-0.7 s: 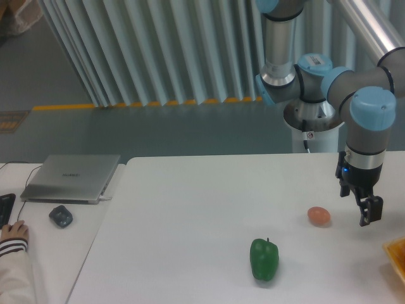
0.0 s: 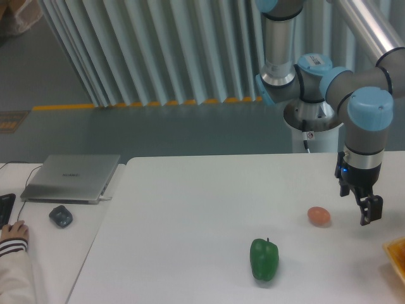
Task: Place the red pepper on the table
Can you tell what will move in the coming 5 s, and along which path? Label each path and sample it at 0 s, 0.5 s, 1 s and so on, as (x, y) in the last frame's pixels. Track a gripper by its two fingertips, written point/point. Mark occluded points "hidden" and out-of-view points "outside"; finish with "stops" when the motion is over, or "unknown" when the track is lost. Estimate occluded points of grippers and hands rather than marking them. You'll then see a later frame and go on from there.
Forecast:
gripper: (365, 223)/(346, 197) (371, 230)/(350, 206) outside/(385, 210) outside outside outside outside outside outside outside outside/(400, 229)

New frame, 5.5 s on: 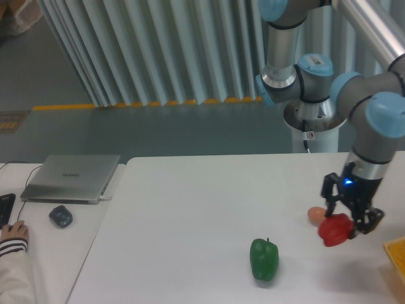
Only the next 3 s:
red pepper: (335, 230) (314, 238) (301, 242) (294, 244) (298, 245) stops
gripper: (345, 235)/(331, 221) (330, 243)/(318, 231) (307, 246)/(296, 235) (305, 245)/(293, 233) (310, 248)/(289, 226) (306, 246)/(289, 223) (292, 223)/(280, 197)

